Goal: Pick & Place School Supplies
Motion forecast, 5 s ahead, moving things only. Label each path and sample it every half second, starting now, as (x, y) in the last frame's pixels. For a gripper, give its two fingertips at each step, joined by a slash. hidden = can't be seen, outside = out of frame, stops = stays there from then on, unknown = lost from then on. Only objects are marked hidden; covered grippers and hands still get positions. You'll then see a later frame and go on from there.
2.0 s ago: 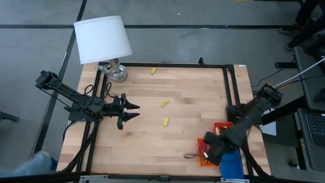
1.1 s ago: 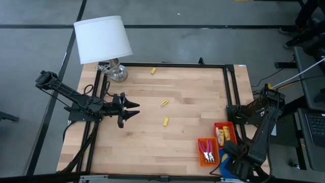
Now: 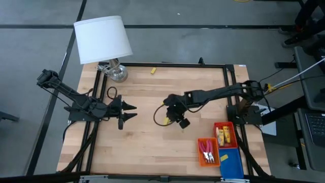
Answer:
yellow eraser: (166, 121) (166, 121) (165, 121) (164, 121) (164, 121) (164, 121) (166, 122) (174, 140) hidden hidden hidden
robot's left gripper: (137, 109)/(138, 114) (136, 106)/(137, 111) (136, 105)/(137, 110) (136, 107)/(137, 112) (137, 109)/(138, 113) (137, 109)/(138, 113) (137, 109)/(138, 114) (135, 105)/(136, 110) (135, 103)/(136, 108) (136, 102)/(137, 106) (137, 97)/(138, 102)
robot's right gripper: (170, 121)/(167, 117) (169, 123)/(166, 120) (166, 121)/(163, 119) (166, 123)/(163, 120) (165, 123)/(162, 120) (166, 124)/(163, 121) (165, 126)/(164, 123) (174, 142)/(173, 139) (192, 163)/(192, 159) (224, 160)/(225, 156) (230, 159)/(232, 156)

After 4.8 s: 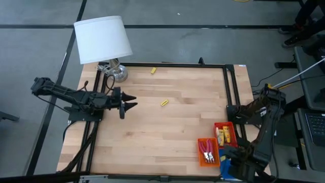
orange basket: (208, 152) (202, 150) (197, 147) (196, 147) (197, 147) (204, 148) stops
blue basket: (231, 164) (228, 163) (225, 163) (224, 163) (224, 163) (225, 163) stops
robot's left gripper: (137, 99)/(138, 103) (137, 97)/(138, 102) (137, 99)/(138, 103) (137, 99)/(138, 103) (137, 99)/(138, 103) (137, 99)/(138, 104) (137, 99)/(138, 103) (138, 100)/(139, 104) (147, 101)/(149, 106) (156, 99)/(159, 104) (161, 101)/(164, 105)
robot's right gripper: (232, 160)/(233, 156) (228, 159)/(231, 154) (200, 142)/(205, 137) (172, 125)/(177, 121) (176, 147)/(179, 143) (189, 151)/(191, 147) (173, 147)/(175, 143) (160, 114)/(161, 110) (168, 105)/(169, 101) (181, 113)/(182, 109) (193, 108)/(195, 104)

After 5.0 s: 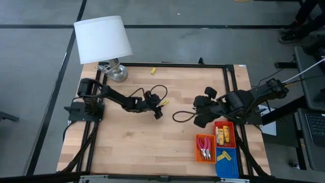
yellow eraser: (165, 103) (167, 107) (170, 111) (173, 115) (173, 114) (173, 114) (176, 116) (189, 130) (200, 141) hidden hidden
robot's left gripper: (161, 101)/(164, 105) (164, 101)/(167, 105) (165, 102)/(166, 103) (173, 115)/(172, 116) (172, 115)/(171, 116) (173, 115)/(172, 116) (173, 113)/(172, 114) (164, 102)/(162, 105) (145, 102)/(145, 106) stops
robot's right gripper: (193, 108)/(195, 104) (193, 109)/(195, 105) (194, 112)/(196, 108) (183, 118)/(183, 113) (178, 116)/(179, 111) (174, 118)/(174, 112) (173, 112)/(173, 111) (179, 119)/(179, 118) (208, 148)/(208, 147) (231, 169)/(231, 168) (229, 166)/(229, 165)

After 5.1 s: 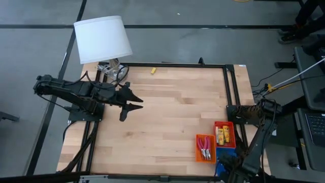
robot's left gripper: (143, 102)/(143, 106) (141, 100)/(142, 104) (143, 103)/(144, 108) (151, 91)/(155, 93) (158, 83)/(163, 85) (148, 76)/(152, 78) (151, 76)/(155, 78) (150, 74)/(155, 74) (151, 71)/(155, 72) (149, 72)/(153, 74) (152, 73)/(157, 75)
robot's right gripper: (229, 166)/(229, 164) (221, 159)/(227, 153) (197, 124)/(202, 121) (193, 121)/(197, 119) (192, 121)/(197, 119) (192, 118)/(197, 116) (192, 117)/(197, 115) (192, 117)/(196, 115) (191, 116)/(196, 114) (190, 117)/(194, 115) (189, 119)/(193, 117)

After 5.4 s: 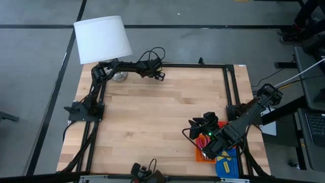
yellow eraser: hidden hidden hidden hidden hidden hidden hidden (166, 91) (166, 114) (164, 129) (164, 126)
robot's left gripper: (152, 73)/(156, 75) (154, 69)/(159, 72) (156, 73)/(161, 75) (155, 70)/(161, 73) (155, 73)/(160, 75) (156, 73)/(160, 74) (159, 74)/(159, 74) (161, 92)/(161, 92) (163, 114)/(163, 114) (161, 128)/(161, 128) (160, 127)/(160, 127)
robot's right gripper: (189, 120)/(193, 118) (189, 120)/(193, 118) (189, 120)/(193, 118) (189, 120)/(193, 118) (189, 120)/(193, 118) (189, 121)/(193, 120) (188, 122)/(192, 120) (188, 119)/(191, 117) (178, 126)/(180, 123) (168, 123)/(171, 119) (168, 125)/(171, 120)

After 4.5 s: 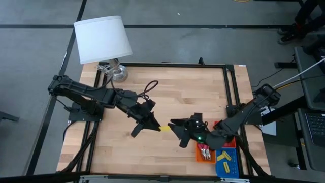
yellow eraser: (164, 129) (164, 126) (164, 123) (165, 121) (165, 119) hidden hidden hidden hidden hidden (223, 162)
robot's left gripper: (161, 128)/(161, 128) (160, 127)/(160, 127) (161, 123)/(161, 123) (162, 123)/(161, 123) (151, 121)/(149, 124) (137, 100)/(138, 105) (136, 97)/(137, 102) (140, 95)/(141, 99) (139, 90)/(140, 94) (134, 86)/(136, 90) (115, 84)/(116, 87)
robot's right gripper: (168, 123)/(171, 119) (168, 125)/(171, 120) (165, 122)/(168, 118) (165, 119)/(166, 117) (166, 116)/(167, 115) (187, 140)/(188, 140) (213, 158)/(214, 158) (227, 161)/(228, 160) (225, 166)/(226, 164) (214, 157)/(221, 152) (194, 130)/(199, 126)

